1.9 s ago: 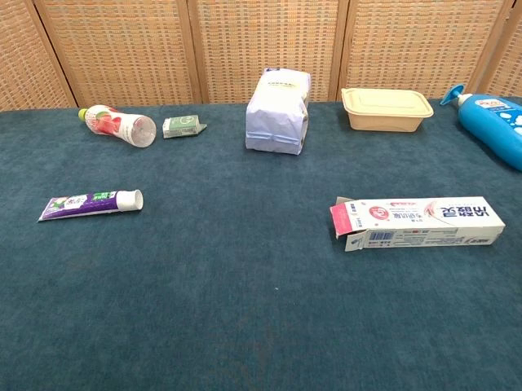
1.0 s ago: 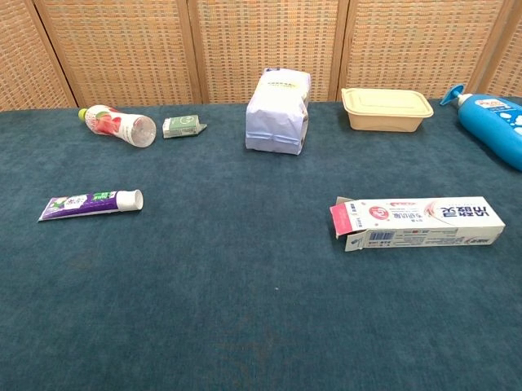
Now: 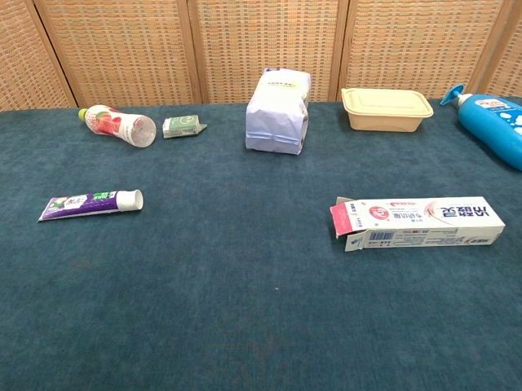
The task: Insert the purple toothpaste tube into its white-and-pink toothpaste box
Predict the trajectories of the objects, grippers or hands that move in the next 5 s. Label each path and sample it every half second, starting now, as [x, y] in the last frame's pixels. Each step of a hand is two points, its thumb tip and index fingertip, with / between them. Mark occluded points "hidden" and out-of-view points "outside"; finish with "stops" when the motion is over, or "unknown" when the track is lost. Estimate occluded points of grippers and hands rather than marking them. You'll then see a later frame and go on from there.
purple toothpaste tube: [92, 204] [92, 204] [92, 204] [92, 204] [92, 204] [92, 204] [92, 204] [93, 206] [96, 197] [103, 182] [112, 161]
left robot hand: outside outside [0, 191]/[16, 151] [24, 198]/[41, 161] [49, 208]/[63, 174] [63, 216]/[77, 184] [69, 221]/[82, 192] [74, 222]/[84, 197] [80, 209]/[87, 188] [85, 190]/[92, 172] [98, 167]/[105, 150]

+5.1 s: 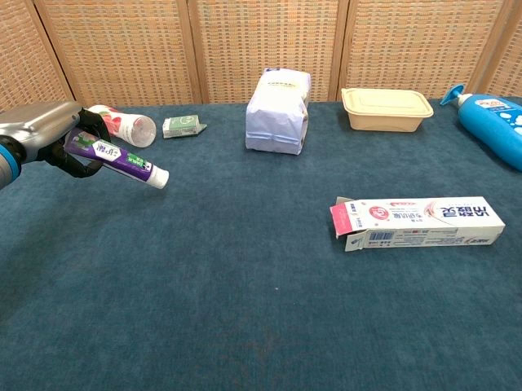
purple toothpaste tube: [114, 157] [115, 143] [113, 134] [111, 128] [113, 123] [107, 120] [105, 118] stops
left robot hand: [100, 163]/[108, 146] [101, 149]/[109, 132] [100, 140]/[109, 121] [98, 133]/[107, 115] [100, 129]/[110, 111] [93, 125]/[104, 108] [92, 124]/[103, 106] stops
right robot hand: outside outside outside [520, 248]/[469, 148] [455, 264]/[405, 168] [425, 251]/[385, 173] [434, 245]/[399, 175] [441, 245]/[414, 188] [435, 253]/[409, 199] [422, 248]/[407, 207] [414, 240]/[408, 200]

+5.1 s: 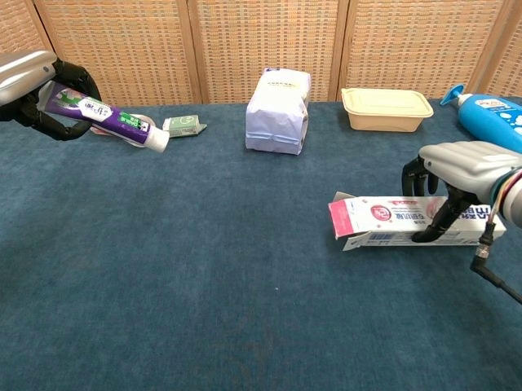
purple toothpaste tube: [103, 116] [110, 112] [147, 116] [178, 119] [189, 119] [191, 120] [182, 115] [172, 116] [198, 123] stops
white-and-pink toothpaste box: [418, 221] [409, 210] [395, 206] [378, 192] [365, 177] [359, 175] [356, 172] [356, 170] [351, 170] stops
left robot hand: [90, 123]/[100, 104] [98, 118]/[109, 99] [134, 123]/[145, 102] [163, 125]/[175, 104] [172, 125]/[183, 103] [173, 126]/[185, 104] [165, 121]/[177, 99] [156, 122]/[169, 100] [183, 128]/[196, 106] stops
right robot hand: [413, 238]/[408, 199] [405, 228]/[403, 187] [392, 223]/[390, 181] [376, 210]/[375, 166] [363, 197]/[363, 151] [357, 194]/[358, 149] [353, 191]/[356, 146] [352, 189]/[355, 145] [346, 191]/[348, 144] stops

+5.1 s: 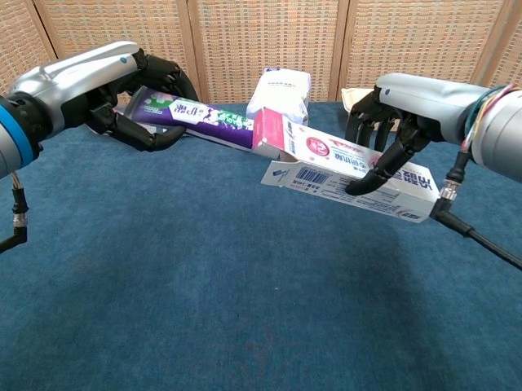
purple toothpaste tube: [201, 122] [209, 129] [226, 130] [248, 146] [265, 148] [285, 159] hidden hidden hidden hidden hidden
white-and-pink toothpaste box: [350, 169] [345, 171] [341, 172] [336, 172] [332, 170] [333, 170] [337, 165] [372, 169] [418, 187] [451, 214] [449, 227]
left robot hand: [185, 128]/[198, 106] [191, 135]/[205, 113] [207, 137]/[222, 115] [228, 158]/[238, 128] [247, 161]/[253, 113] [233, 165]/[240, 115] [220, 152]/[229, 110] [185, 147]/[194, 105] [130, 155]/[142, 113] [78, 175]/[93, 133] [65, 176]/[80, 132]
right robot hand: [346, 190]/[350, 144] [342, 193]/[346, 146] [338, 194]/[341, 147] [332, 193]/[335, 147] [329, 193]/[333, 146] [329, 191]/[335, 146] [336, 186]/[340, 140] [370, 189]/[369, 143] [415, 205]/[410, 162] [450, 232]/[439, 189] [459, 247]/[433, 186]

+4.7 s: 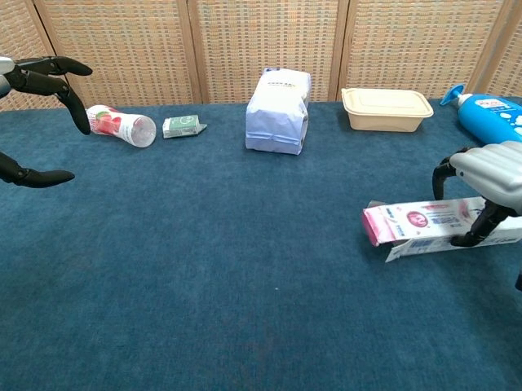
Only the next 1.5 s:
left robot hand: [73, 175]/[88, 133] [58, 178]/[73, 132] [4, 182]/[11, 137] outside
right robot hand: [452, 242]/[439, 200] [465, 251]/[428, 174] [518, 222]/[486, 142] outside

